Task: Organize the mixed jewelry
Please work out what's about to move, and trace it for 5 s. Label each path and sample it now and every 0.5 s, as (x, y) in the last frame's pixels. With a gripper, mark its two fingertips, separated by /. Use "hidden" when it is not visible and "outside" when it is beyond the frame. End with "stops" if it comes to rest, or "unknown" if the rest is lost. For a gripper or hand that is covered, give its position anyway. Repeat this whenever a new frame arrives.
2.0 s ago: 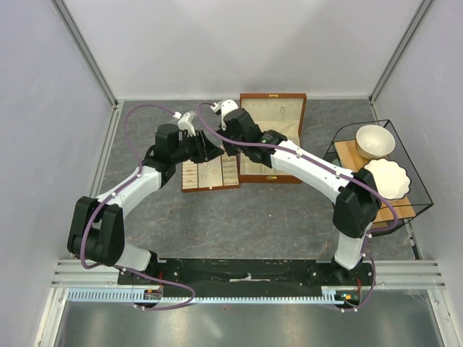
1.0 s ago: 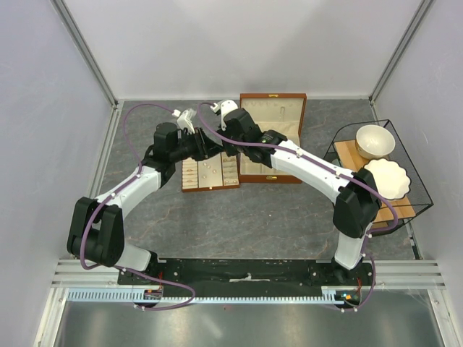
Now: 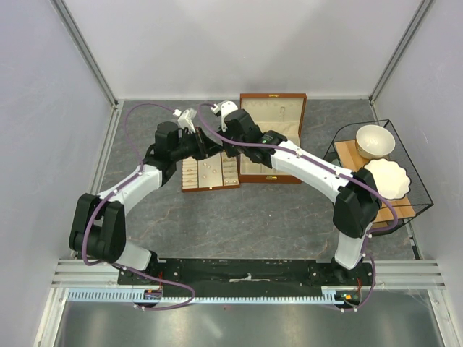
small gold ring: (224, 150) (222, 149) hidden hidden hidden hidden hidden (190, 163) stops
robot's left gripper: (223, 148)/(223, 148) (221, 147)/(221, 147) (210, 139)/(210, 139) (187, 158)/(187, 158) (186, 161)/(186, 161) (189, 161)/(189, 161) stops
robot's right gripper: (226, 145)/(226, 145) (224, 146)/(228, 144) (221, 144)/(235, 136) (230, 144)/(244, 136) (231, 147)/(244, 140) stops

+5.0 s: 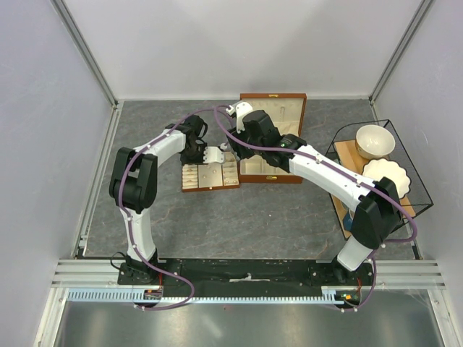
robot's left gripper: (191, 164)/(191, 164) (191, 163)/(191, 164) (188, 158)/(188, 160) (187, 155)/(188, 158) (188, 164)/(188, 167) (189, 163)/(189, 165) (189, 165)/(189, 167) (189, 167)/(189, 167) (190, 165)/(190, 165) (192, 159)/(192, 159) (193, 162)/(193, 162)

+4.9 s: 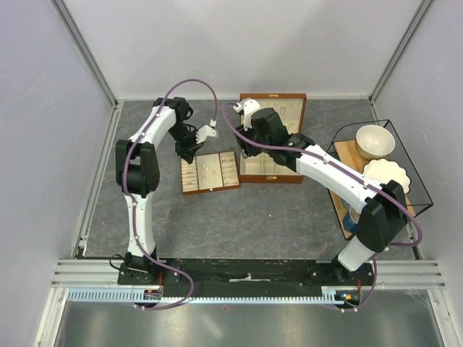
small gold ring: (190, 164) (201, 154) (210, 139) (217, 112) (220, 99) (222, 107) (223, 110) (224, 111) stops
robot's left gripper: (191, 163)/(191, 163) (200, 157)/(200, 157) (209, 138)/(209, 138) (216, 117)/(216, 117) (218, 91)/(218, 91) (219, 105)/(219, 105) (221, 108)/(221, 108) (223, 110)/(223, 110) stops
robot's right gripper: (239, 147)/(250, 140) (241, 145)/(251, 139) (240, 140)/(250, 133) (226, 133)/(232, 123) (234, 118)/(240, 106) (237, 111)/(240, 100) (230, 108)/(234, 100) (227, 110)/(231, 104) (230, 110)/(234, 103) (227, 112)/(231, 104) (226, 111)/(227, 108)

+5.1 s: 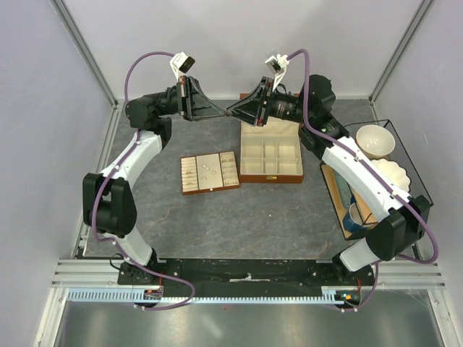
small gold ring: (227, 113) (228, 113) (235, 110) (242, 108) (247, 106) (248, 107) (247, 108) (245, 110) stops
robot's left gripper: (226, 112)/(226, 112) (226, 112)/(226, 112) (223, 116)/(221, 116) (227, 101)/(230, 104) (233, 118)/(240, 120) (233, 114)/(240, 117) (236, 111)/(243, 114) (237, 110)/(245, 114) (240, 109)/(245, 112) (241, 110)/(246, 112) (243, 111)/(244, 111)
robot's right gripper: (226, 111)/(227, 109) (227, 111)/(227, 111) (232, 110)/(232, 110) (245, 104)/(245, 104) (250, 104)/(250, 104) (252, 104)/(252, 104) (250, 108)/(250, 108) (248, 109)/(248, 109) stops

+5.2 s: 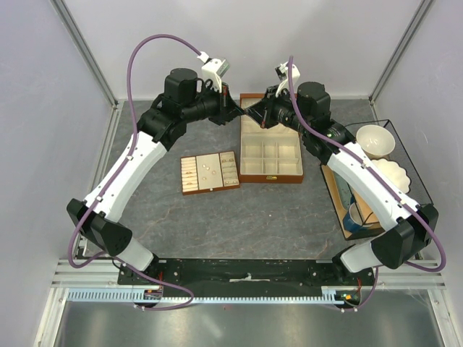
small gold ring: (245, 111) (242, 110) hidden hidden (187, 172) (187, 170) (187, 166) stops
robot's left gripper: (244, 111)/(244, 111) (243, 110)/(243, 110) (218, 102)/(218, 102) (197, 144)/(197, 144) (183, 171)/(183, 171) (190, 165)/(190, 165) stops
robot's right gripper: (246, 110)/(246, 110) (244, 111)/(254, 107) (242, 116)/(253, 109) (244, 118)/(256, 110) (246, 120)/(258, 113) (247, 119)/(258, 112) stops

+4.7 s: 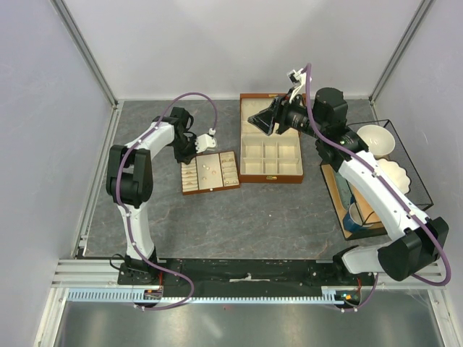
robot's left gripper: (189, 163)/(189, 163) (189, 163)/(189, 164) (189, 158)/(189, 162) (184, 144)/(187, 152) (172, 164)/(180, 169) (171, 156)/(180, 158) (169, 153)/(179, 156) stops
robot's right gripper: (249, 118)/(260, 113) (250, 118)/(260, 112) (249, 118)/(260, 113) (250, 118)/(262, 112) (253, 122)/(265, 115) (232, 150)/(244, 142) (224, 186)/(232, 178) (221, 183)/(229, 175) (222, 178)/(231, 171) (215, 181)/(223, 174) (215, 179)/(226, 171)

